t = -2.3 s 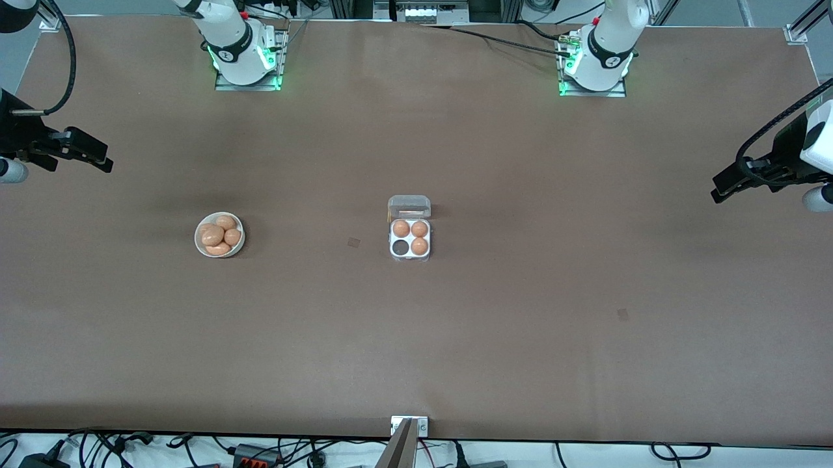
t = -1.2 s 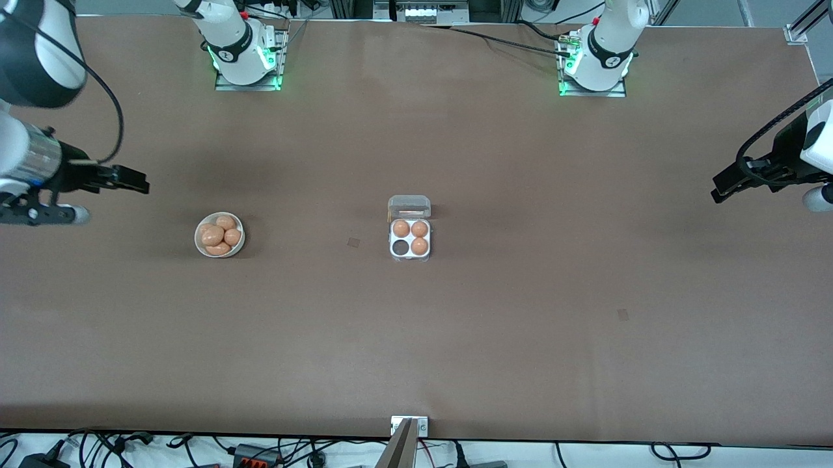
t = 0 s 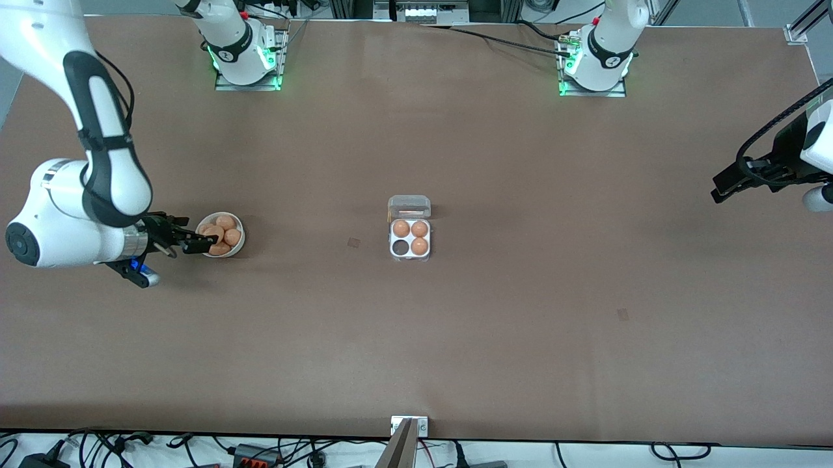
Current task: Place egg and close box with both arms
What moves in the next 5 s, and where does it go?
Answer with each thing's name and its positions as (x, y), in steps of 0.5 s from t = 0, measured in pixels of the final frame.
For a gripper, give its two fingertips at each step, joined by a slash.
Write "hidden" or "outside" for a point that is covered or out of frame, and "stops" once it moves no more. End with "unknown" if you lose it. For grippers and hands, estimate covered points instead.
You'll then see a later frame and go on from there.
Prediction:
brown egg: (212, 235) (212, 235) (212, 235) (213, 235) (208, 237) (227, 241) (296, 245) (368, 249) (399, 246) stops
robot's right gripper: (187, 222)/(214, 238) (196, 224)/(217, 244) (201, 227)/(219, 244) (203, 229)/(217, 244) (203, 232)/(213, 241) (207, 245)/(221, 243) (294, 252)/(306, 242) (366, 255)/(376, 241) (392, 254)/(400, 238) stops

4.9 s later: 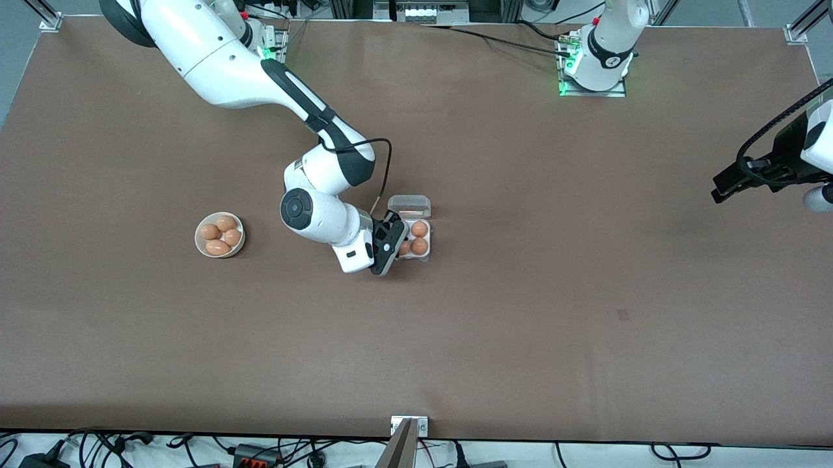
robot's left gripper: (716, 199)/(768, 189) (716, 199)/(768, 189) (716, 199)/(768, 189) (715, 199)/(767, 189) (715, 205)/(766, 195) (717, 206)/(759, 198) (718, 199)/(731, 197) (721, 195)/(723, 195) (723, 192)/(723, 192) (720, 187)/(721, 187) (656, 167)/(656, 167)
robot's right gripper: (395, 255)/(403, 240) (393, 256)/(403, 237) (374, 261)/(395, 230) (293, 246)/(329, 230) (205, 241)/(249, 240) (117, 226)/(164, 234) (40, 209)/(91, 215) (48, 175)/(99, 180) (56, 171)/(107, 173) (53, 168)/(105, 170) (50, 167)/(102, 169)

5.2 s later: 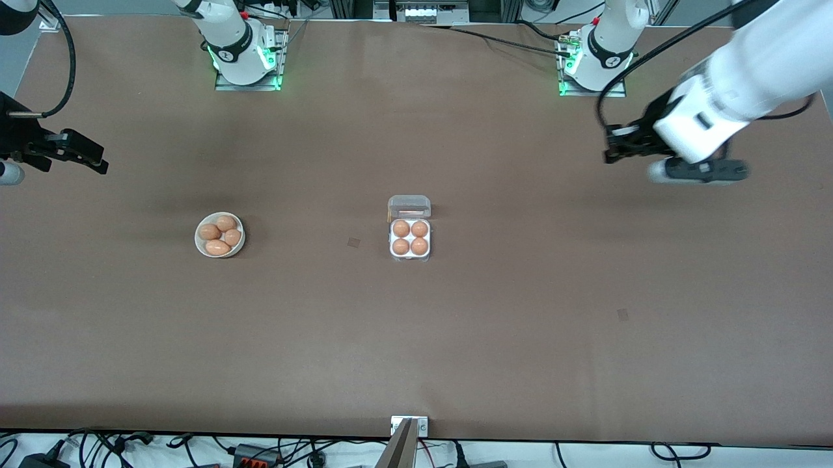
robot's left gripper: (609, 159)/(609, 159) (504, 187)/(504, 187) (435, 206)/(436, 206) (419, 194)/(420, 194) (412, 180)/(412, 180) (411, 178)/(411, 178) (410, 180)/(410, 180) (410, 186)/(410, 186) (404, 202)/(404, 202) (399, 220)/(400, 220) (434, 214)/(434, 214)

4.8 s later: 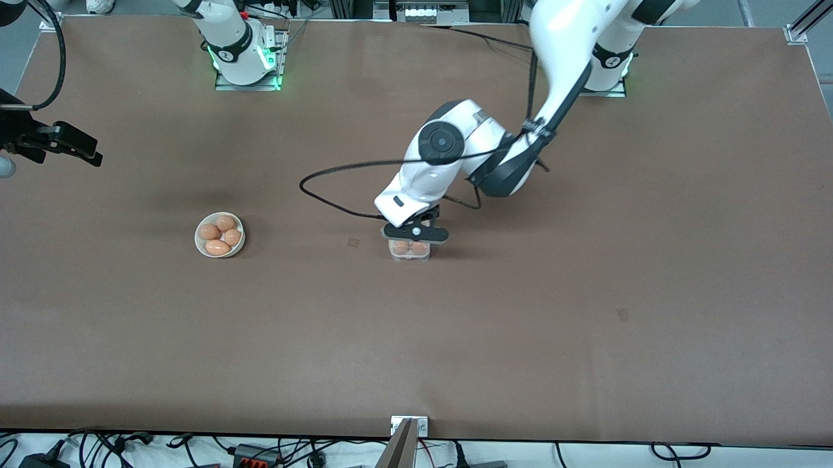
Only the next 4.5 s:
robot's left gripper: (403, 221)/(403, 221) (468, 199)/(468, 199) (585, 208)/(585, 208) (662, 206)/(662, 205) (695, 197)/(696, 197) (697, 185)/(699, 184) (687, 187)/(715, 181) (685, 191)/(736, 181) (688, 195)/(738, 184) (698, 194)/(747, 182)

